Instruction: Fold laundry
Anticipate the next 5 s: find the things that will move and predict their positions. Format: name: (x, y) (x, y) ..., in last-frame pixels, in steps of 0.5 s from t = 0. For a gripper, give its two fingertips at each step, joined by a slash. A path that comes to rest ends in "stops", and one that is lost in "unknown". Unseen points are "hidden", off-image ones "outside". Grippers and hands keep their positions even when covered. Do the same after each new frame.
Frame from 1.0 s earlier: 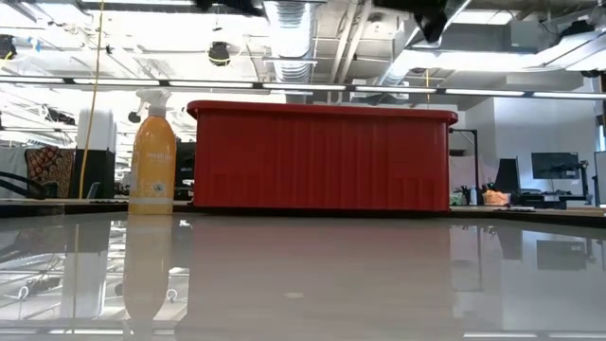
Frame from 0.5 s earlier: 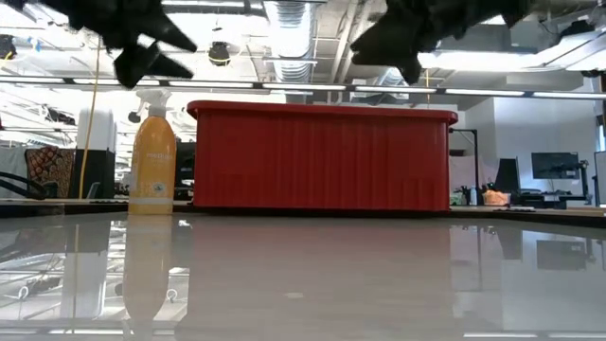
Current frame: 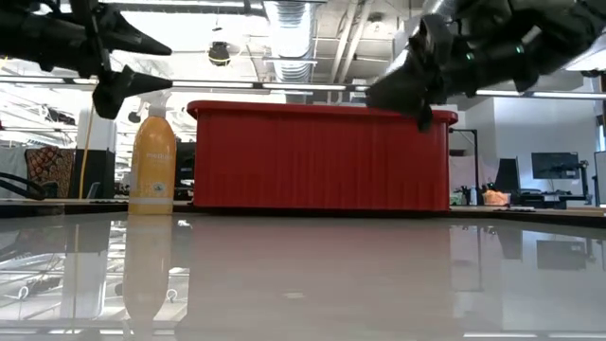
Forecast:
robot's left gripper: (172, 80)/(171, 52) (152, 91)/(152, 65) (158, 100)/(153, 70) (143, 86)/(137, 76) (143, 89)/(141, 88) stops
robot's right gripper: (359, 96)/(360, 107) (387, 112)/(388, 123) (406, 126)/(405, 131) (414, 149)/(414, 149) (425, 185)/(426, 188) stops

